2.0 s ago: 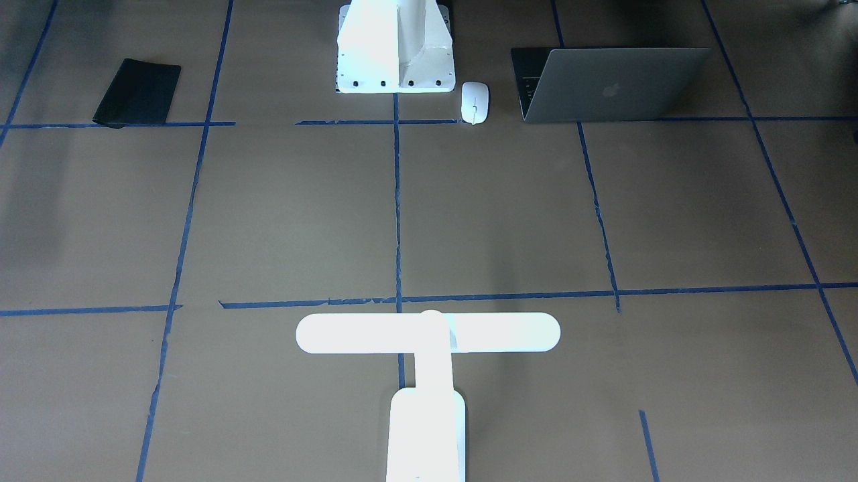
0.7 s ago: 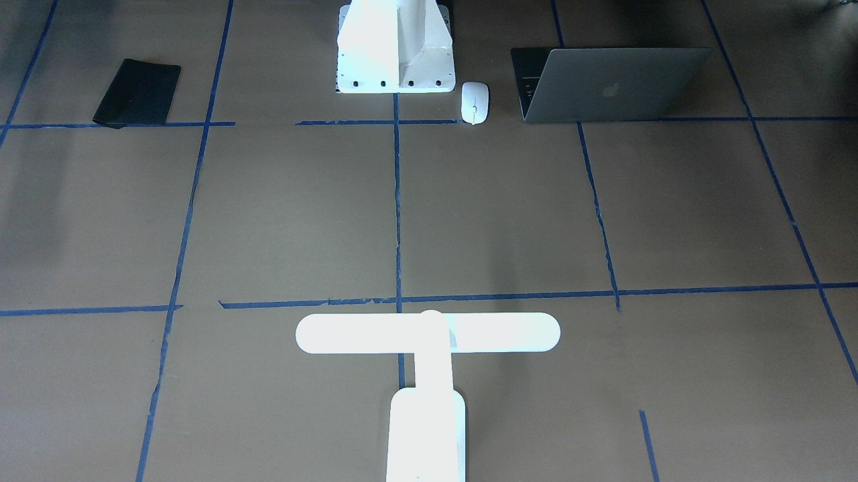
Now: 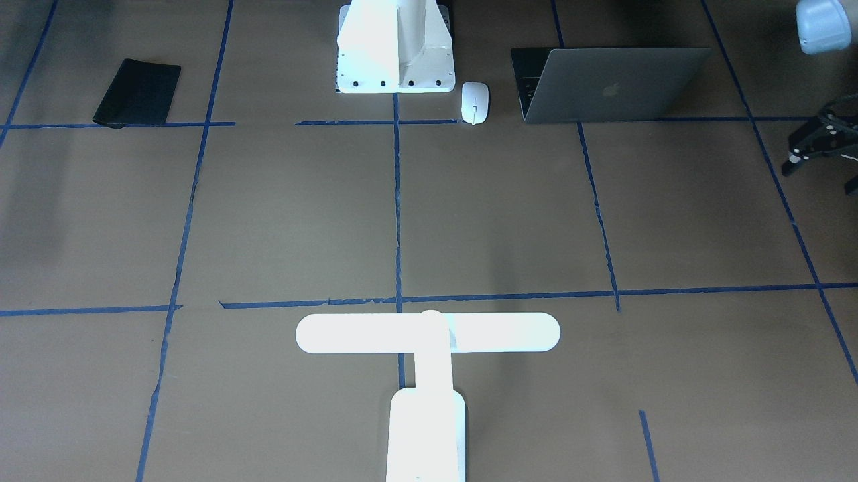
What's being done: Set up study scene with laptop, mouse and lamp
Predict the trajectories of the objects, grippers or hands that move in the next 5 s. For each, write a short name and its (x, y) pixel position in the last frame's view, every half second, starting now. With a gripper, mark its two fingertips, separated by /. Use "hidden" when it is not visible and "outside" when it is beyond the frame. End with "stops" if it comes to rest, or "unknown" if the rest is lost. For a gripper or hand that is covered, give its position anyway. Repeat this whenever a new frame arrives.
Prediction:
grey laptop: (605, 84) (605, 84) (605, 84) (605, 84) (605, 84) (606, 86) (623, 101) (639, 116) (592, 172) (544, 228) (510, 267)
robot's left gripper: (843, 192)/(785, 174) (717, 160)/(670, 125) (647, 89)/(617, 47) (622, 76)/(607, 34) (624, 83)/(611, 45) (617, 78)/(613, 65) (628, 79)/(628, 76) (648, 93)/(647, 91) (620, 141)/(619, 139) (559, 224)/(559, 221) (506, 287)/(506, 284)

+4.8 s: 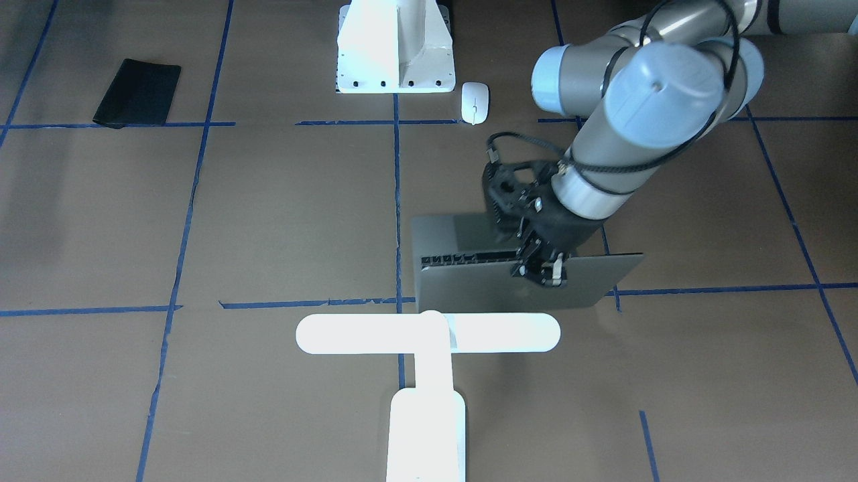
grey laptop: (512, 265) (505, 270) (498, 274) stops
robot's left gripper: (519, 270)/(518, 267) (503, 300)/(502, 297) (508, 308)/(505, 293) (538, 323)/(526, 281) (654, 302)/(627, 250) (761, 275)/(715, 229) (830, 239)/(779, 212) (840, 227)/(789, 204) (840, 225)/(788, 203) (839, 223)/(789, 199) (838, 218)/(788, 195)
robot's right gripper: outside outside outside outside outside outside outside (31, 117)/outside (74, 107)/(33, 106) (117, 112)/(78, 109) (125, 115)/(88, 112)

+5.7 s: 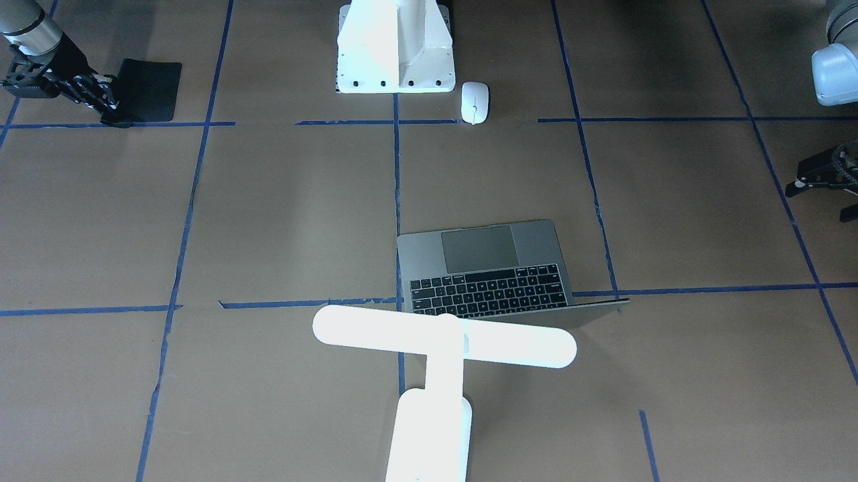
black mouse pad: (143, 92) (163, 111) (182, 130) (215, 162) (277, 223) (339, 284) (343, 293) stops
robot's left gripper: (837, 216)/(788, 193) (838, 216)/(788, 193) (837, 216)/(787, 193) (836, 216)/(785, 194) (835, 219)/(784, 196) (835, 219)/(784, 196) (834, 220)/(783, 197) (814, 220)/(763, 195) (716, 192)/(666, 168) (628, 142)/(580, 124) (547, 117)/(504, 103)
robot's right gripper: (121, 116)/(106, 116) (122, 113)/(122, 113) (146, 131)/(145, 131) (185, 182)/(184, 182) (252, 248)/(251, 248) (306, 308)/(306, 308) (325, 320)/(323, 319) (306, 319)/(270, 316) (203, 296)/(143, 299) (38, 243)/outside outside

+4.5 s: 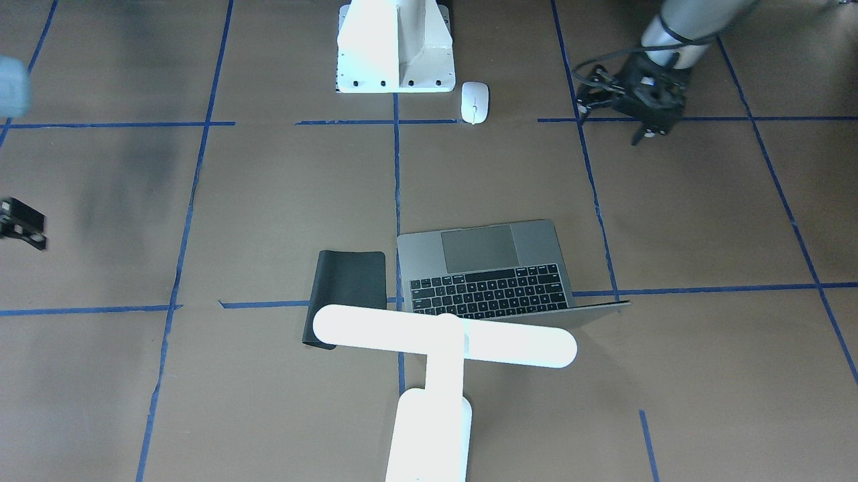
white computer mouse: (475, 102) (475, 102) (475, 102) (475, 102) (475, 102) (476, 103) (475, 104) (476, 108) (475, 117) (459, 134) (426, 157)
robot's left gripper: (628, 142)/(580, 124) (547, 117)/(504, 103) (507, 88)/(468, 77) (496, 90)/(459, 80) (496, 94)/(459, 84) (491, 97)/(461, 89) (488, 98)/(463, 91) (489, 101)/(464, 94) (489, 110)/(463, 104) (474, 121)/(446, 115) (442, 143)/(412, 137)
robot's right gripper: (38, 243)/outside outside outside stops

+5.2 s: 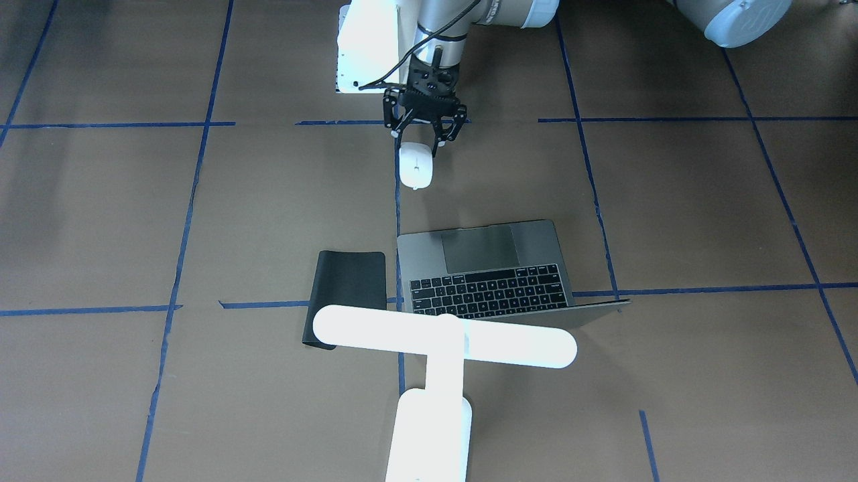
white computer mouse: (416, 165) (383, 214) (351, 263) (331, 296) stops
robot's left gripper: (430, 156)/(399, 150) (381, 215)/(349, 211) (352, 268)/(319, 266) (349, 287)/(315, 285) (354, 286)/(304, 281) (365, 262)/(314, 255) (453, 205)/(402, 195) (593, 195)/(540, 182) (777, 195)/(719, 185) outside/(830, 155) outside

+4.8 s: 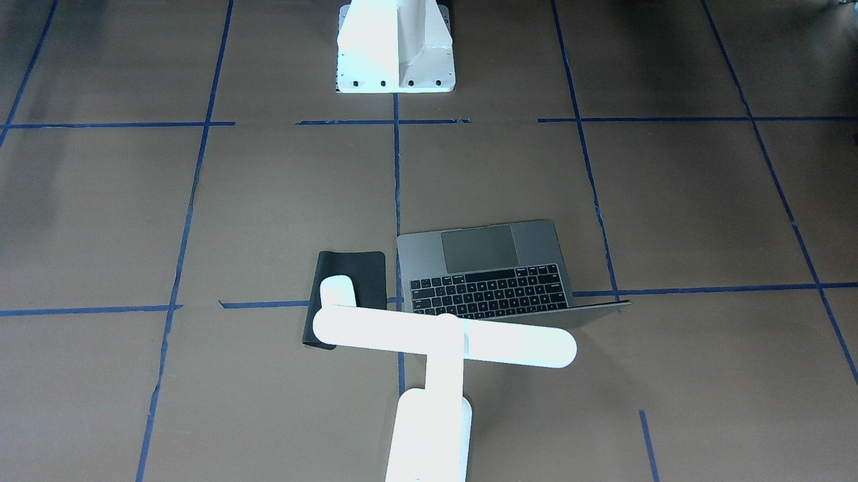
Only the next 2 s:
robot's left gripper: outside/(856, 143) outside outside stops

